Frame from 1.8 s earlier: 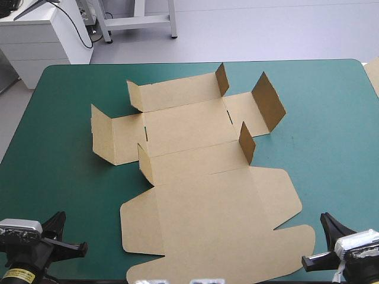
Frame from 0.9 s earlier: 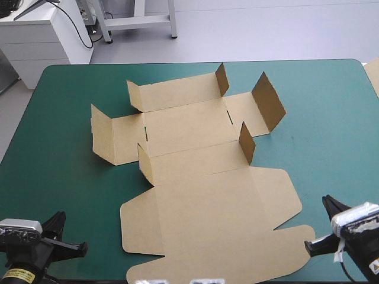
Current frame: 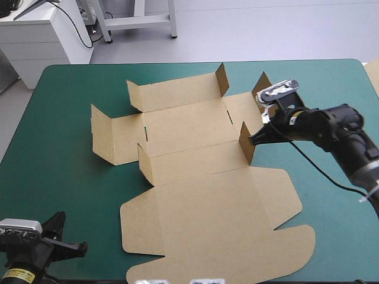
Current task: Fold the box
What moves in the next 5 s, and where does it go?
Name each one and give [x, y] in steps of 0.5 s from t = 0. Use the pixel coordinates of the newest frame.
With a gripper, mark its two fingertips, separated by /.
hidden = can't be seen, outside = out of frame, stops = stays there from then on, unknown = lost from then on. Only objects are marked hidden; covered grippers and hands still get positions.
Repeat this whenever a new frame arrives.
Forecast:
brown cardboard box: [204, 174] [204, 174] [206, 174] [208, 175] [221, 173] [204, 176] [203, 181] stops
left gripper: [59, 212]/[64, 212] [59, 212]/[64, 212] [59, 212]/[64, 212] [59, 212]/[64, 212] [59, 212]/[64, 212] [59, 212]/[64, 212] [59, 212]/[64, 212] [58, 212]/[63, 212] [35, 192]/[40, 193] [25, 169]/[30, 171] [52, 158]/[56, 160]
right gripper: [261, 123]/[266, 118] [239, 137]/[256, 132] [242, 141]/[252, 138] [245, 143]/[249, 142] [236, 123]/[238, 120] [208, 117]/[208, 113] [204, 130]/[206, 122] [214, 113]/[221, 104] [232, 114]/[243, 108] [260, 143]/[273, 138] [295, 195]/[306, 191]

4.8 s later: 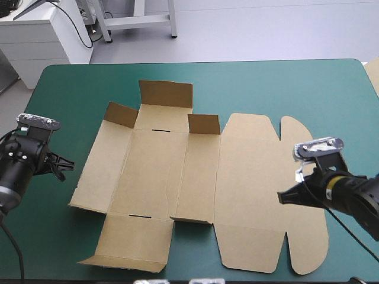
brown cardboard box: [203, 180] [203, 180] [203, 180] [204, 180] [204, 180] [205, 177] [209, 168] [215, 165] [217, 170] [214, 176] [208, 178]
left gripper: [46, 157]/[50, 160] [66, 159]/[68, 162] [85, 160]/[86, 165] [103, 166]/[98, 172] [120, 173]/[109, 180] [114, 167]/[106, 171] [125, 133]/[119, 132] [155, 105]/[150, 100] [186, 99]/[184, 93] [185, 105]/[185, 99] [184, 111]/[184, 105]
right gripper: [290, 191]/[301, 186] [307, 206]/[316, 202] [325, 222]/[330, 218] [328, 225]/[333, 221] [328, 225]/[333, 221] [328, 225]/[332, 222] [327, 226]/[332, 222] [326, 226]/[331, 223] [324, 227]/[329, 223] [323, 224]/[328, 220] [316, 202]/[320, 199]

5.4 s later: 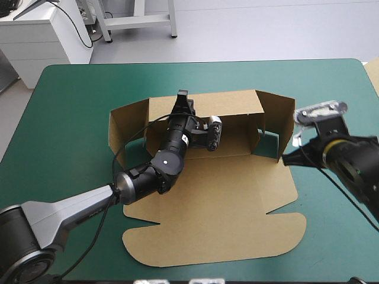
brown cardboard box: [208, 178] [208, 178] [207, 177] [205, 175] [205, 177] [205, 179] [201, 178] [202, 176] [201, 176] [200, 176] [203, 175]
right gripper: [301, 152]/[306, 149] [295, 86]/[298, 82] [282, 95]/[284, 91] [286, 107]/[287, 104] [297, 109]/[298, 105] [295, 109]/[295, 106] [293, 109]/[293, 105] [285, 117]/[286, 114] [276, 126]/[276, 122] [266, 135]/[266, 131] [259, 142]/[259, 137]

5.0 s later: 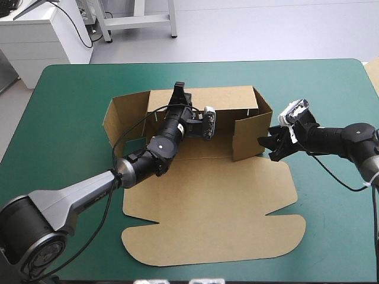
right gripper: [258, 142]/[258, 138] [258, 138]/[257, 134] [265, 122]/[266, 118] [281, 92]/[283, 88] [284, 81]/[285, 77] [276, 94]/[276, 90] [273, 108]/[273, 104] [267, 118]/[267, 114] [262, 128]/[262, 125] [250, 141]/[249, 137] [239, 142]/[240, 138]

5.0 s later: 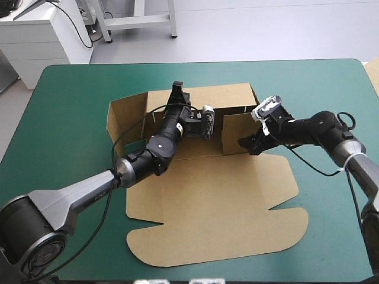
brown cardboard box: [205, 173] [203, 174] [203, 172] [216, 158] [216, 156] [213, 163] [209, 170] [210, 171] [212, 174] [214, 179] [217, 183]
left gripper: [182, 104]/[182, 97] [182, 104]/[182, 97] [184, 113]/[184, 92] [188, 122]/[190, 94] [197, 136]/[199, 112] [156, 124]/[156, 105] [115, 112]/[112, 98] [58, 94]/[57, 95] [55, 99]/[55, 103] [66, 110]/[66, 114] [76, 121]/[77, 124]
right gripper: [239, 143]/[239, 140] [244, 125]/[253, 123] [246, 121]/[252, 119] [246, 105]/[252, 103] [244, 104]/[250, 102] [242, 107]/[247, 105] [239, 111]/[244, 109] [238, 111]/[244, 109] [245, 115]/[251, 113] [254, 119]/[259, 118] [262, 124]/[268, 123]

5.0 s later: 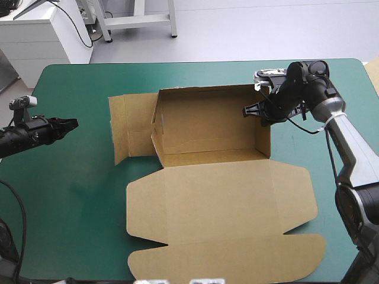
brown cardboard box: [217, 183] [219, 183] [213, 178] [213, 178] [213, 178] [213, 178] [218, 176] [228, 171] [226, 157] [220, 156] [225, 153]
left gripper: [77, 121]/[78, 125] [77, 121]/[78, 125] [75, 121]/[76, 124] [75, 121]/[76, 124] [76, 121]/[76, 124] [75, 122]/[76, 125] [75, 124]/[76, 127] [74, 123]/[75, 127] [80, 123]/[81, 127] [117, 127]/[117, 131] [144, 122]/[144, 126]
right gripper: [263, 124]/[268, 124] [259, 125]/[264, 124] [254, 125]/[261, 124] [248, 113]/[275, 111] [245, 123]/[271, 121] [243, 128]/[269, 125] [252, 125]/[265, 123] [266, 110]/[271, 108] [275, 93]/[280, 91] [269, 92]/[274, 90] [266, 92]/[271, 90]

